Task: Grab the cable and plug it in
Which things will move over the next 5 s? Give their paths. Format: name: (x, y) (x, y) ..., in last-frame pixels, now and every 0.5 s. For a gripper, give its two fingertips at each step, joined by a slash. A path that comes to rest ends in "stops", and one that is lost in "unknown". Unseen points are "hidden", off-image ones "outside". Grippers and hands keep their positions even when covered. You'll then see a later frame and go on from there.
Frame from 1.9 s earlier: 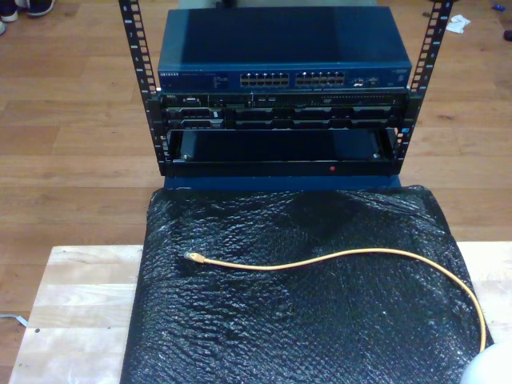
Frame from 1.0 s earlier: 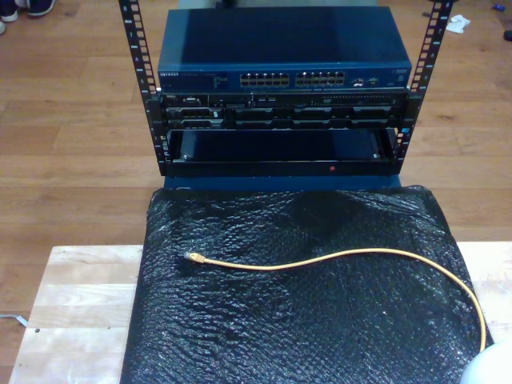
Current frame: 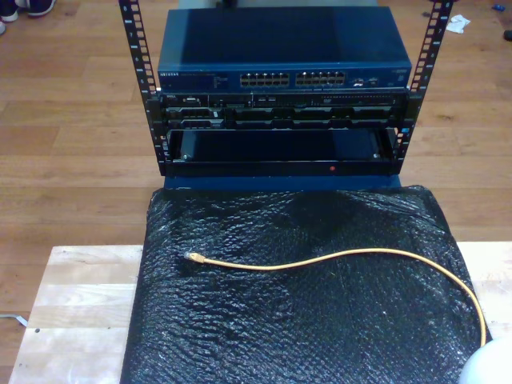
robot's left gripper: outside outside outside outside outside outside outside (32, 366)/outside (51, 358)/outside (55, 363)/outside (55, 364)/outside
robot's right gripper: outside outside outside outside outside outside outside outside outside (466, 151)/(470, 103) (384, 151)/(388, 104)

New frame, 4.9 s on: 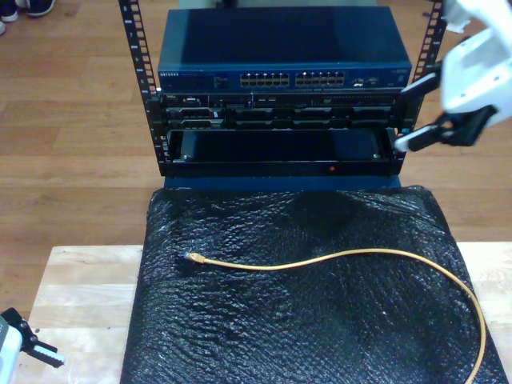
yellow ethernet cable: (384, 250) (384, 250) (384, 250) (384, 250) (384, 250) (384, 250) (384, 250) (384, 250) (384, 250) (386, 248) (394, 245)
robot's right gripper: (408, 145)/(413, 98) (324, 188)/(325, 142) (273, 223)/(281, 179) (228, 252)/(243, 212) (215, 272)/(233, 233) (201, 275)/(215, 243) (206, 267)/(214, 249) (211, 263)/(215, 253) (207, 258)/(211, 249) (208, 257)/(211, 251) (205, 237)/(206, 231)

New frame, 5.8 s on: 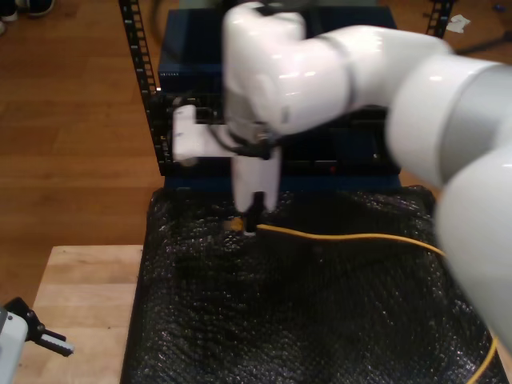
yellow ethernet cable: (408, 241) (412, 249) (416, 258) (416, 258) (415, 260) (414, 261) (410, 264) (407, 266) stops
robot's left gripper: (64, 352)/outside (107, 325)/outside (187, 264)/(179, 313) (231, 226)/(226, 272) (250, 191)/(250, 233) (267, 183)/(266, 225) (281, 190)/(276, 235) (284, 197)/(279, 235) (285, 201)/(281, 236) (292, 210)/(287, 242) (293, 217)/(290, 241)
robot's right gripper: (254, 227)/(254, 221) (299, 237)/(298, 231) (337, 233)/(336, 227) (337, 230)/(336, 223) (331, 228)/(330, 221) (334, 225)/(333, 219) (324, 226)/(324, 220) (321, 231)/(321, 225) stops

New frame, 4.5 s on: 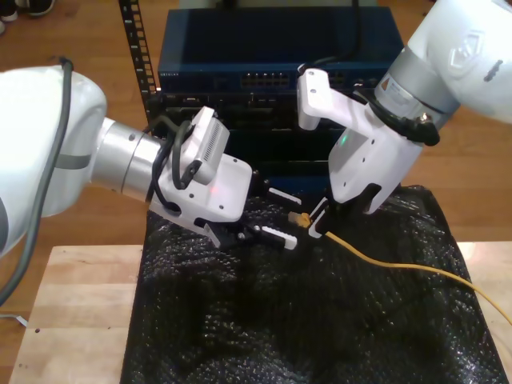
yellow ethernet cable: (406, 266) (406, 266) (406, 266) (406, 265) (407, 269) (407, 276) (400, 276) (393, 273) (392, 271) (389, 264) (383, 256)
robot's left gripper: (292, 210)/(287, 242) (293, 217)/(290, 241) (293, 221)/(291, 237) (294, 225)/(293, 234) (294, 227)/(293, 233) (296, 232)/(296, 237) (265, 221)/(264, 225) (253, 210)/(252, 212) (249, 205)/(248, 208) (239, 191)/(237, 193) (227, 173)/(224, 175)
robot's right gripper: (320, 230)/(320, 224) (320, 230)/(320, 225) (320, 230)/(320, 225) (320, 231)/(320, 225) (318, 231)/(317, 223) (331, 228)/(326, 181) (337, 209)/(334, 159) (341, 190)/(340, 136) (336, 182)/(336, 130) (333, 154)/(326, 91) (309, 156)/(296, 82)

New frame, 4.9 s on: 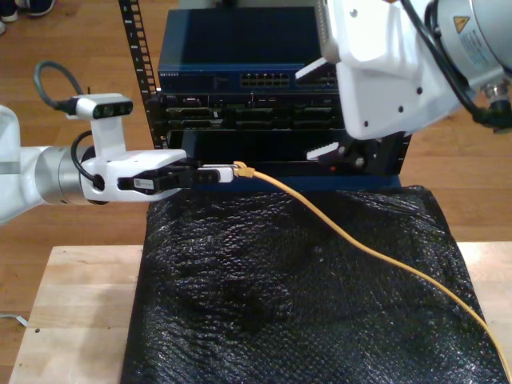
yellow ethernet cable: (384, 258) (378, 249) (368, 246) (366, 246) (364, 247) (366, 243) (367, 238) (368, 236) (366, 240) (368, 239) (370, 235)
robot's left gripper: (230, 179)/(227, 181) (222, 163)/(218, 164) (213, 152)/(207, 153) (209, 155)/(203, 156) (211, 156)/(205, 158) stops
robot's right gripper: (319, 152)/(309, 79) (272, 177)/(253, 101) (259, 184)/(237, 106) (248, 174)/(229, 99) (243, 165)/(228, 106) (238, 161)/(227, 115) (235, 158)/(226, 120) (232, 157)/(225, 125) (229, 159)/(223, 132) (228, 157)/(223, 134) (224, 151)/(221, 138)

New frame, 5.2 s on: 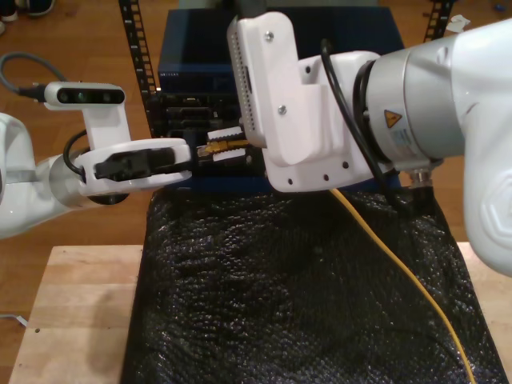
yellow ethernet cable: (371, 233) (365, 231) (376, 217) (434, 205) (452, 199) (457, 204) (462, 212) (459, 229) (455, 239) (452, 244) (451, 246)
robot's left gripper: (214, 159)/(190, 161) (226, 159)/(169, 163) (234, 154)/(189, 158) (237, 167)/(212, 174) (202, 188)/(195, 206) (154, 219)/(145, 247) (91, 258)/(68, 297) (7, 328)/outside outside outside outside
robot's right gripper: (223, 151)/(221, 140) (222, 145)/(220, 135) (240, 103)/(240, 93) (337, 108)/(338, 100) (361, 145)/(361, 138) (390, 174)/(391, 167) (408, 194)/(409, 187) (402, 202)/(403, 196) (389, 208)/(390, 202) (386, 213)/(387, 207) (383, 218)/(383, 212)

